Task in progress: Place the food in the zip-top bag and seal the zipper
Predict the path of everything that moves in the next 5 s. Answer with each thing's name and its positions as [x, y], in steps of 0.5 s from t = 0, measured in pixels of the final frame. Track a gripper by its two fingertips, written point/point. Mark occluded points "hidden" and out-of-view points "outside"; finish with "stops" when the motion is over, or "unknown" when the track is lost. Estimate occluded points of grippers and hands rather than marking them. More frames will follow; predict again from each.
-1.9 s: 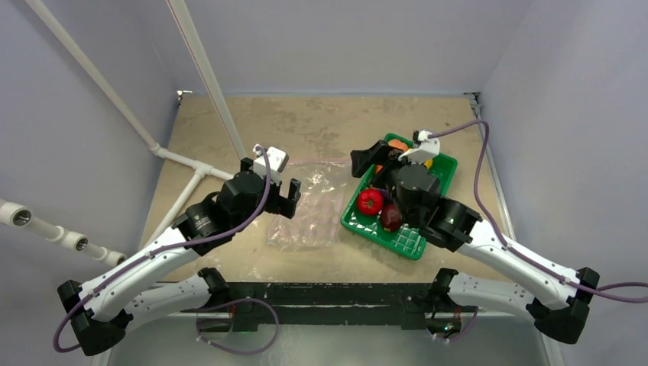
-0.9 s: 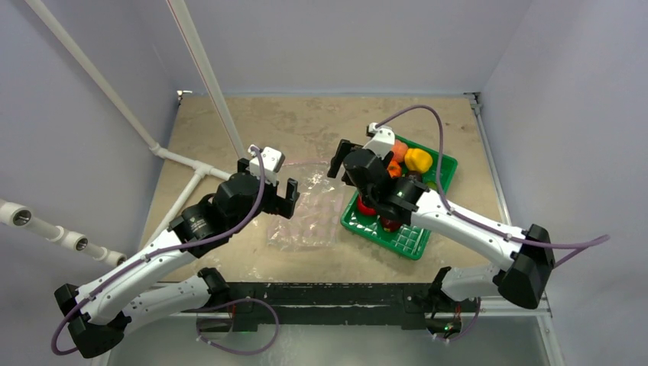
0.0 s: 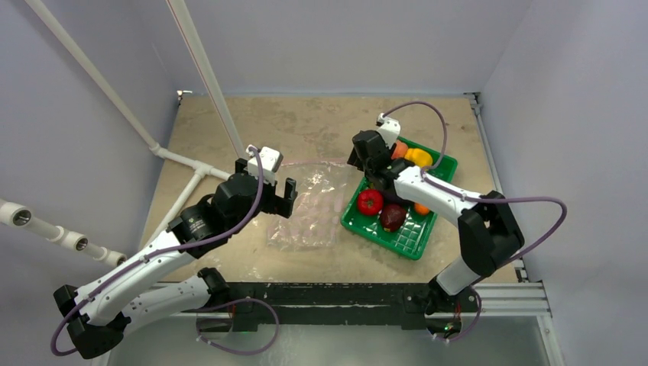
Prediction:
red tomato: [371, 202] [371, 202] [376, 203] [381, 211] [381, 223] stops
dark red apple: [392, 217] [392, 217] [399, 215] [407, 219] [411, 228] stops
peach: [397, 151] [397, 151] [393, 148] [389, 150] [382, 160] stops
purple eggplant: [389, 192] [389, 192] hidden hidden hidden hidden [387, 205] stops
robot's right gripper: [355, 154]/[372, 160] [357, 169]/[371, 173] [367, 174]/[368, 174] [364, 175]/[365, 175] [355, 193]/[356, 194] [353, 197]/[361, 198] [337, 163]/[353, 166] [321, 168]/[341, 172] [327, 174]/[344, 180] [335, 186]/[350, 192] [336, 188]/[341, 191]

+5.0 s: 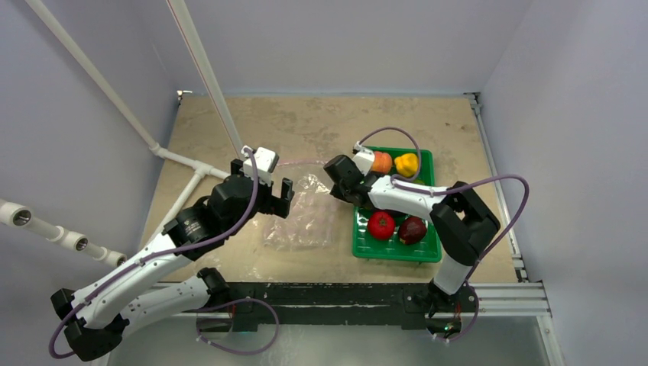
clear zip-top bag: [303, 205] [308, 203] [331, 194] [339, 192] [334, 192] [331, 199] [324, 209] [317, 214] stops
robot's left gripper: [261, 179]/[292, 191] [262, 179]/[293, 192] [269, 179]/[298, 192] [276, 173]/[307, 181] [272, 165]/[300, 167] [260, 169]/[283, 176] [242, 178]/[263, 188] [235, 186]/[253, 196] [246, 199]/[260, 213] [241, 200]/[254, 215] [240, 199]/[254, 212]
robot's right gripper: [336, 189]/[340, 191] [342, 181]/[342, 181] [344, 165]/[344, 165] [335, 169]/[335, 169] [331, 173]/[331, 173] [330, 180]/[330, 180] [326, 193]/[326, 193] [322, 198]/[322, 198] [323, 199]/[323, 199] [327, 199]/[327, 199] [328, 199]/[328, 199]

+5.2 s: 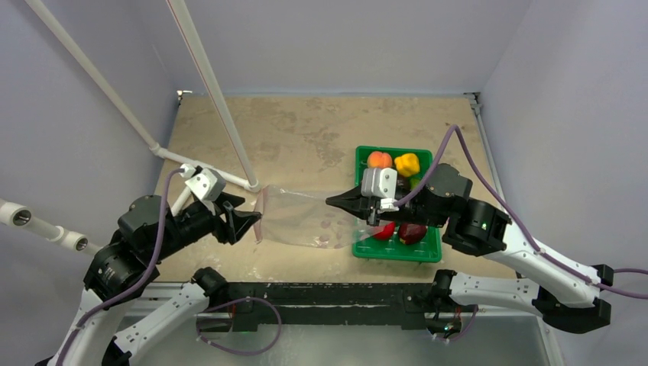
clear zip-top bag: [319, 217] [324, 223] [324, 225] [322, 224] [299, 198] [290, 171] [289, 171] [290, 174] [290, 176] [287, 181] [289, 187]
robot's left gripper: [248, 201]/[260, 213] [257, 205]/[266, 215] [268, 216]/[273, 224] [274, 221]/[274, 221] [267, 200]/[267, 200] [256, 171]/[256, 171] [264, 175]/[264, 175] [266, 175]/[266, 175] [265, 174]/[265, 174] [258, 174]/[258, 174] [254, 172]/[254, 172]
robot's right gripper: [327, 201]/[327, 201] [325, 203]/[325, 203] [328, 201]/[328, 201] [330, 195]/[330, 195] [326, 191]/[338, 169] [307, 181]/[320, 162] [271, 176]/[284, 169] [260, 163]/[272, 160] [264, 168]/[266, 168] [287, 174]/[287, 174] [311, 188]/[311, 188]

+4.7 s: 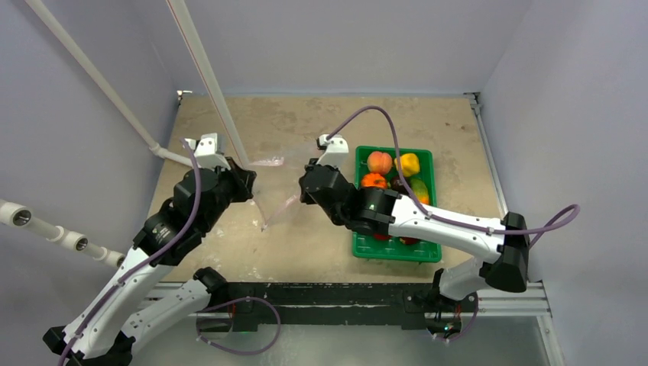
clear zip-top bag: [285, 184] [292, 190] [297, 191] [305, 196] [313, 201] [314, 203] [303, 201] [298, 198] [302, 195] stops
robot's left gripper: [253, 172]/[253, 172] [259, 174]/[259, 174] [257, 159]/[257, 159] [283, 183]/[283, 183] [298, 189]/[298, 189] [297, 187]/[297, 187] [287, 177]/[287, 177] [286, 181]/[286, 181] [286, 185]/[286, 185] [290, 185]/[290, 185] [293, 186]/[293, 186]
robot's right gripper: [301, 179]/[301, 179] [318, 196]/[318, 196] [304, 186]/[304, 186] [312, 184]/[312, 184] [329, 201]/[329, 201] [351, 212]/[351, 212] [349, 205]/[349, 205] [334, 198]/[334, 198] [336, 193]/[343, 195] [352, 183]/[366, 189] [360, 196]/[383, 206]

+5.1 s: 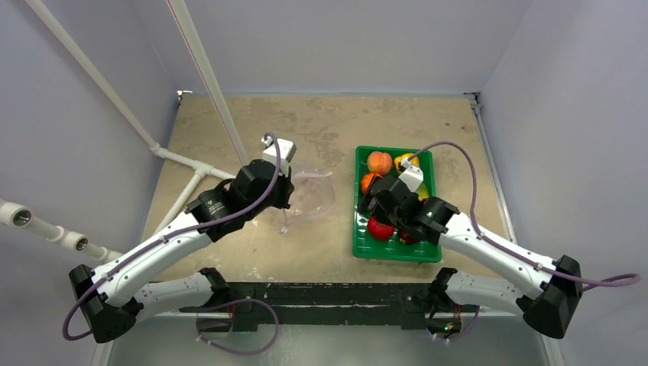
yellow bell pepper: [407, 164] [407, 164] [407, 164] [407, 164] [407, 164] [407, 164] [407, 164] hidden [407, 164] [406, 163] [399, 154]
robot's right gripper: [360, 203]/[384, 213] [364, 214]/[388, 229] [368, 214]/[392, 230] [363, 209]/[388, 224] [363, 202]/[387, 217] [388, 184]/[410, 200] [383, 184]/[404, 198] [361, 165]/[379, 172] [350, 183]/[364, 185] [352, 186]/[357, 187] [352, 177]/[353, 177]

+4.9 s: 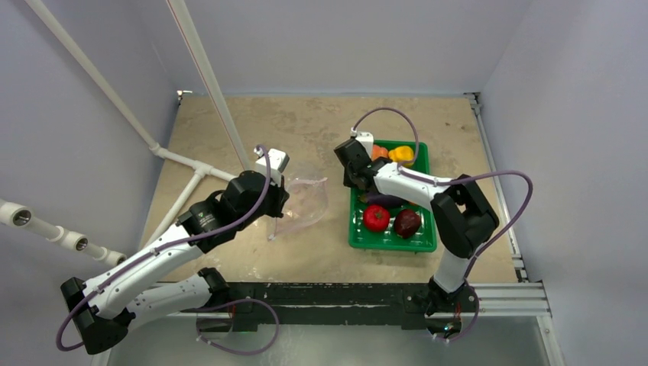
green plastic tray: [391, 196] [383, 178] stops
red tomato: [376, 218] [371, 200] [370, 199] [370, 198] [370, 198] [370, 198] [370, 198] [361, 183] [334, 172] [308, 185] [302, 197]
dark red apple: [407, 223] [403, 199] [402, 198] [402, 197] [402, 197] [402, 197] [402, 197] [402, 197] hidden hidden [402, 197]
peach: [377, 156] [360, 142] hidden [354, 140] stops
yellow bell pepper: [401, 156] [385, 140] stops
purple eggplant: [384, 198] [374, 180] [373, 177] [373, 177] [373, 177] [373, 177] [373, 177] hidden hidden [373, 177] [373, 177]
green-orange mango: [414, 188] [403, 168] hidden [402, 166] stops
robot's right gripper: [353, 178]/[353, 178] [343, 165]/[344, 165] [335, 147]/[354, 147] [348, 164]/[374, 168] [358, 180]/[385, 186] [358, 188]/[384, 195] [360, 193]/[382, 198] [362, 180]/[383, 186] [322, 166]/[346, 167] [297, 185]/[320, 178] [292, 198]/[314, 191]

